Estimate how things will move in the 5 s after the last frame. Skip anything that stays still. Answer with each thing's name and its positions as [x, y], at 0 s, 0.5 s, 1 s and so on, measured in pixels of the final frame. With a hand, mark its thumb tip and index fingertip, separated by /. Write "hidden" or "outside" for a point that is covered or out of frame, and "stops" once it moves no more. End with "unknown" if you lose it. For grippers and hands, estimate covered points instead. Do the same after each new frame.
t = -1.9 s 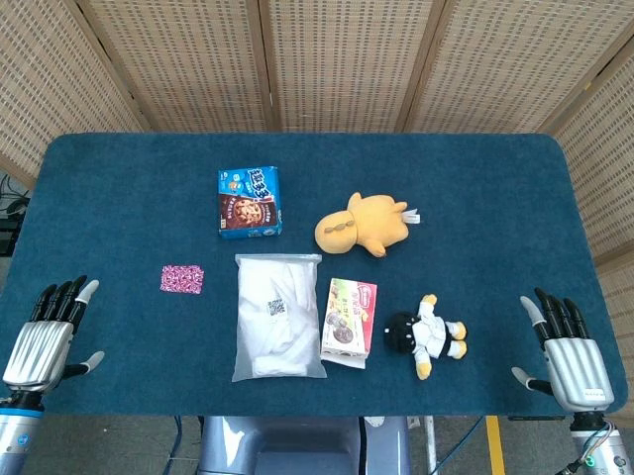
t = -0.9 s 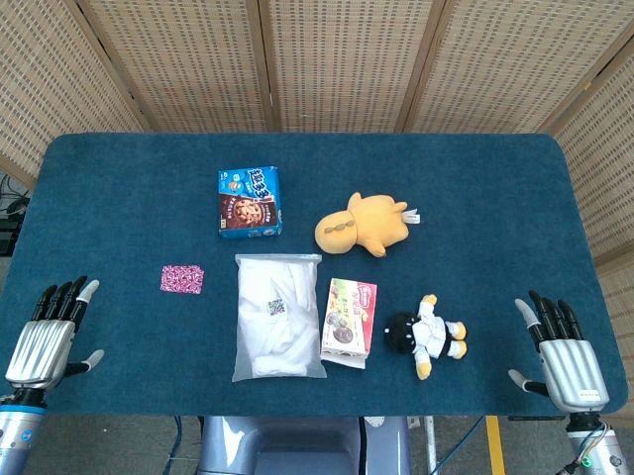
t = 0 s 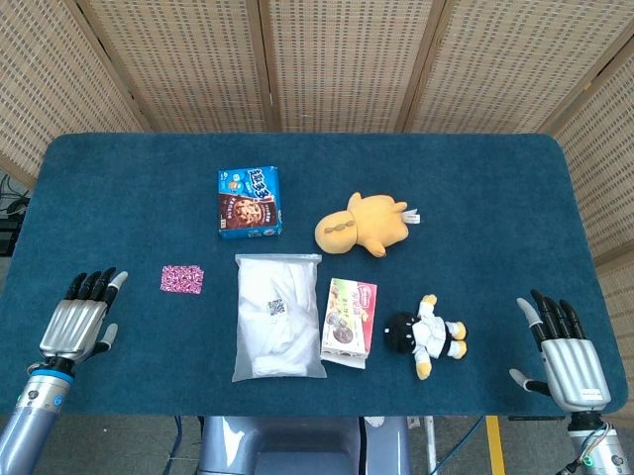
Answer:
pink patterned playing card: [182, 280] [182, 280] [182, 280] [182, 280] [183, 280] [174, 279] [142, 279] [120, 281] stops
pink patterned playing card: [181, 279] [181, 279] [181, 279] [181, 279] [181, 279] [175, 279] [163, 280] stops
left robot hand: [114, 326]/[126, 273] [134, 313]/[150, 272] [152, 310]/[164, 275] [166, 310]/[179, 277] [176, 311]/[189, 278] [167, 312]/[180, 279] [139, 313]/[148, 279] [119, 307]/[128, 272] [137, 306]/[147, 272] [148, 308]/[160, 276] [154, 312]/[167, 279]

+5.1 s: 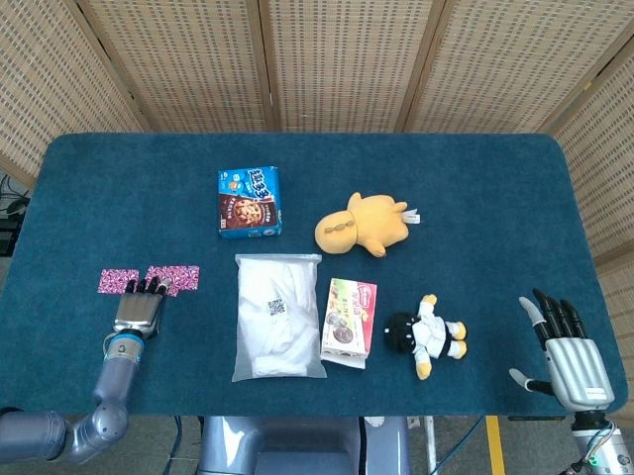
pink patterned playing card: [162, 281] [163, 286] [164, 300] [165, 310] stops
left robot hand: [156, 313]/[168, 280] [157, 319]/[168, 286] [154, 333]/[167, 302] [156, 345]/[170, 313] [157, 335]/[167, 293] [160, 325]/[162, 260] [165, 301]/[168, 247] [176, 296]/[178, 249] [179, 296]/[180, 254] [182, 294]/[183, 256] [184, 293]/[185, 257]

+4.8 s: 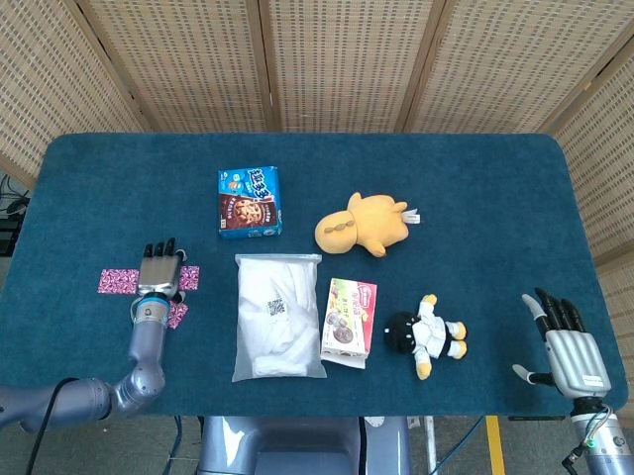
pink patterned playing card: [179, 278] [179, 278] [179, 278] [179, 278] [179, 278] [179, 278] [179, 278] [178, 278] [177, 279] [173, 279] [162, 276]
left robot hand: [183, 293]/[184, 256] [185, 294]/[186, 258] [183, 293]/[184, 259] [182, 292]/[184, 260] [182, 292]/[184, 261] [181, 292]/[183, 262] [181, 292]/[183, 263] [181, 292]/[182, 263] [179, 293]/[181, 264] [175, 292]/[177, 264] [162, 289]/[164, 262]

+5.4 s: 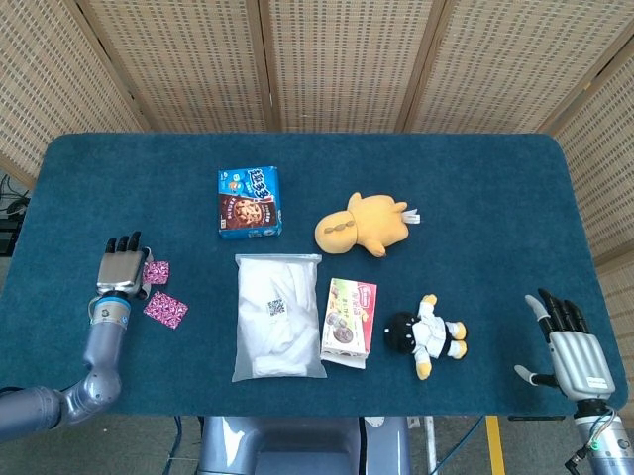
pink patterned playing card: [150, 272] [126, 281] [106, 277] [109, 281] [116, 281] stops
left robot hand: [149, 285]/[151, 258] [125, 293]/[127, 266] [102, 288]/[104, 262] [104, 292]/[107, 266] [111, 292]/[114, 267] [114, 292]/[117, 265] [115, 292]/[118, 261] [122, 292]/[126, 257] [141, 312]/[149, 271] [144, 323]/[159, 284] [152, 325]/[168, 288]

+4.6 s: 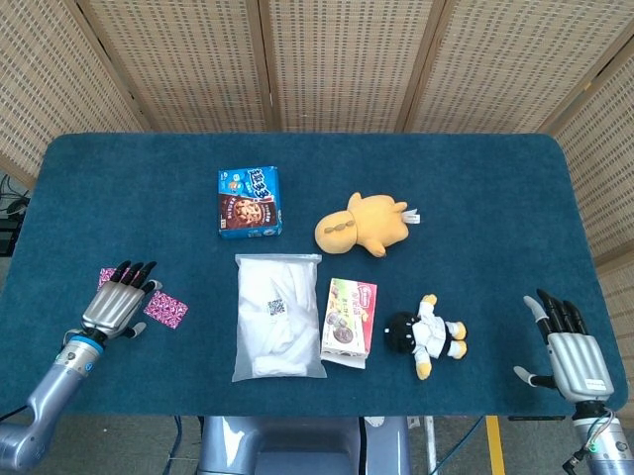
left robot hand: [144, 325]/[160, 286] [154, 326]/[170, 288] [157, 327]/[176, 290] [157, 326]/[175, 290] [157, 327]/[174, 293] [157, 327]/[172, 295] stops

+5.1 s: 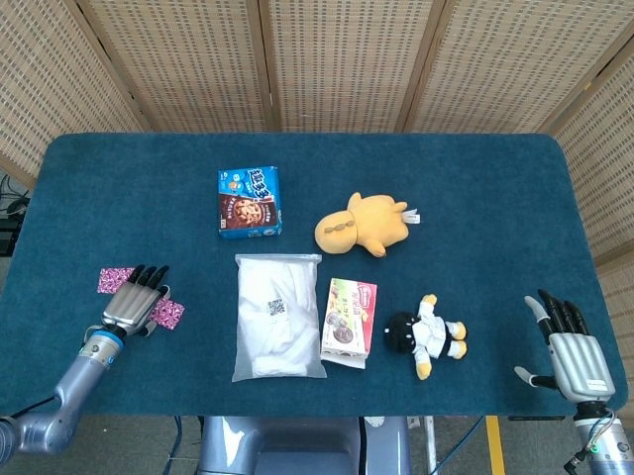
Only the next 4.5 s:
pink patterned playing card: [162, 312] [151, 301] [129, 289] [119, 282] stops
left robot hand: [155, 323]/[168, 296] [143, 314]/[155, 286] [122, 302]/[129, 273] [111, 294]/[115, 267] [108, 293]/[111, 266] [111, 293]/[113, 266] [112, 294]/[113, 267] [111, 292]/[113, 263] [108, 294]/[110, 260] [117, 295]/[116, 240]

